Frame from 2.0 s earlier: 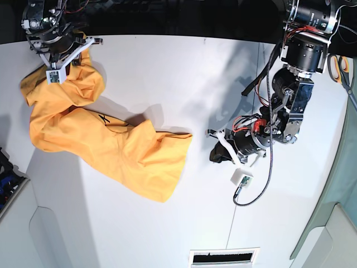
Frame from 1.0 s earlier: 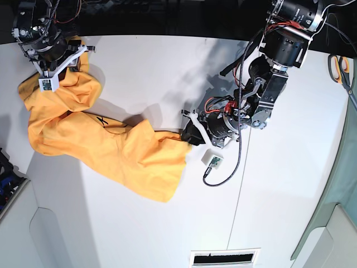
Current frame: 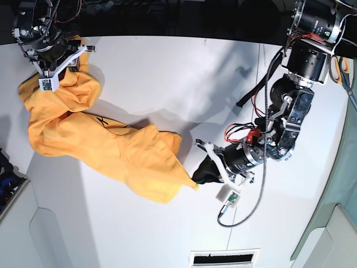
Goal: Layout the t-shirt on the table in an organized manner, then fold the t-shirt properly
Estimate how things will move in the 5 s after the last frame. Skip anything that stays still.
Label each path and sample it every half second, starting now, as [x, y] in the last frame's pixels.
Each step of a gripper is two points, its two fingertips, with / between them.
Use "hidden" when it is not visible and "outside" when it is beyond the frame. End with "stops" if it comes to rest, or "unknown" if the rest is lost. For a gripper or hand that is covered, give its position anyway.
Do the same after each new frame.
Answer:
orange t-shirt: [104, 134] [131, 140] [143, 142] [145, 142] [148, 143] [148, 144] [166, 177] [157, 175] [148, 153] [137, 160] [130, 137]
robot's left gripper: [191, 180]/[190, 180] [246, 211]/[245, 211] [248, 195]/[247, 195] [248, 193]/[247, 192] [263, 195]/[262, 195] [263, 195]/[262, 194] [304, 230]/[303, 230] [301, 222]/[301, 221] [282, 154]/[282, 153] [312, 233]/[312, 233] [297, 212]/[296, 211]
robot's right gripper: [79, 74]/[70, 74] [73, 94]/[53, 94] [63, 145]/[42, 142] [70, 151]/[70, 151] [75, 163]/[61, 161] [80, 145]/[78, 145] [60, 203]/[58, 203] [46, 196]/[45, 196] [33, 139]/[31, 138] [6, 176]/[5, 175] [7, 174]/[6, 174]

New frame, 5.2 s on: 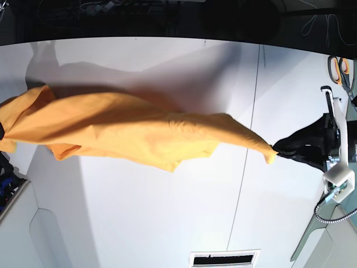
orange t-shirt: [127, 128] [139, 99] [139, 99] [139, 99] [140, 99] [139, 115] [139, 127] [139, 127] [139, 127] [137, 127] [146, 128]
robot's left gripper: [275, 150]/[275, 149] [259, 87]/[258, 86] [278, 128]/[272, 120] [253, 141]/[242, 133] [208, 127]/[202, 123] [234, 114]/[234, 113] [243, 110]/[243, 110] [249, 118]/[244, 114] [234, 131]/[229, 126] [229, 126]/[223, 123] [247, 123]/[241, 121]
robot's right gripper: [2, 144]/[1, 144] [25, 86]/[23, 86] [17, 122]/[8, 119] [63, 151]/[53, 151] [87, 132]/[86, 133] [63, 180]/[62, 180] [54, 205]/[38, 203] [40, 160]/[26, 154] [62, 139]/[45, 136] [42, 132]/[42, 132] [24, 118]/[24, 118]

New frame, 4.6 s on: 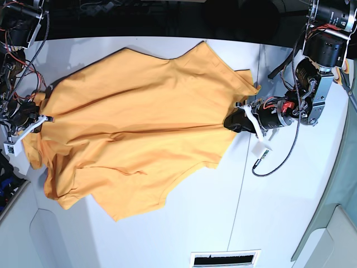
orange t-shirt: [136, 127] [148, 128] [153, 127] [157, 127] [163, 128] [166, 128] [166, 127] [165, 127] [167, 130] [169, 139] [167, 141]
robot's left gripper: [231, 124]/[225, 121] [257, 125]/[252, 123] [266, 125]/[260, 123] [266, 125]/[260, 122] [277, 125]/[272, 122] [263, 129]/[256, 124] [268, 136]/[260, 129] [247, 126]/[239, 120] [264, 127]/[255, 120] [261, 127]/[252, 120] [260, 122]/[252, 115]
robot's right gripper: [40, 132]/[40, 132] [27, 106]/[26, 106] [30, 102]/[18, 100] [47, 102]/[34, 99] [5, 102]/outside [31, 102]/[22, 99] [42, 74]/[33, 69] [96, 93]/[85, 89] [92, 130]/[91, 130] [115, 189]/[115, 189] [173, 156]/[160, 163]

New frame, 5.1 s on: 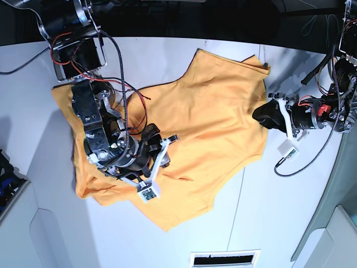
orange t-shirt: [167, 141] [170, 142] [170, 142] [167, 143] [165, 144] [162, 146] [161, 145] stops
robot's left gripper: [259, 121]/[251, 114] [249, 107]/[241, 99] [245, 107]/[237, 99] [244, 104]/[237, 99] [251, 108]/[245, 104] [256, 108]/[249, 103] [255, 107]/[249, 102] [255, 109]/[249, 104] [241, 118]/[234, 111] stops
robot's right gripper: [168, 164]/[155, 171] [116, 122]/[102, 128] [122, 114]/[109, 121] [111, 107]/[111, 108] [64, 140]/[63, 141] [2, 190]/[1, 190] [62, 164]/[52, 163] [52, 117]/[43, 115] [58, 111]/[58, 111] [99, 179]/[99, 179] [153, 185]/[147, 187]

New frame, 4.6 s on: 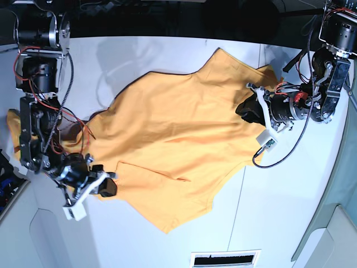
orange t-shirt: [160, 143] [160, 143] [160, 143] [160, 143] [164, 144] [178, 145] [172, 143] [165, 141] [160, 136] [157, 130] [156, 128]
robot's left gripper: [241, 117]/[234, 110] [242, 116]/[235, 110] [247, 123]/[240, 117] [237, 124]/[230, 118] [238, 124]/[230, 118] [238, 125]/[230, 119] [254, 126]/[246, 121] [255, 130]/[247, 125] stops
robot's right gripper: [114, 192]/[114, 192] [143, 189]/[136, 189] [46, 127]/[40, 125] [74, 132]/[66, 128] [129, 151]/[120, 148] [146, 143]/[145, 143] [113, 140]/[111, 140] [78, 120]/[77, 120] [55, 63]/[54, 63] [73, 49]/[63, 47] [56, 93]/[45, 90]

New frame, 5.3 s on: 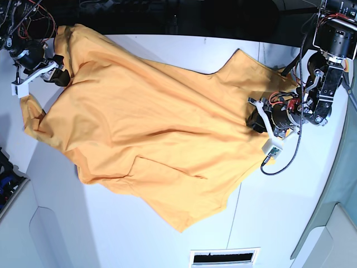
orange t-shirt: [156, 127] [156, 127] [154, 126] [153, 125] [152, 125] [152, 125] [141, 124] [138, 123] stops
robot's left gripper: [252, 129]/[244, 124] [251, 129]/[243, 124] [251, 128]/[244, 124] [252, 128]/[244, 123] [251, 128]/[243, 123] [251, 128]/[243, 123] [243, 121]/[235, 116] [240, 119]/[233, 114] [240, 136]/[233, 129] [254, 151]/[246, 146] [241, 110]/[234, 106]
robot's right gripper: [70, 85]/[60, 83] [73, 76]/[73, 76] [47, 47]/[47, 47] [27, 90]/[18, 86] [21, 110]/[12, 106] [29, 106]/[26, 105] [6, 159]/[5, 158] [11, 190]/outside [41, 142]/[36, 140] [70, 129]/[70, 129] [104, 174]/[101, 173]

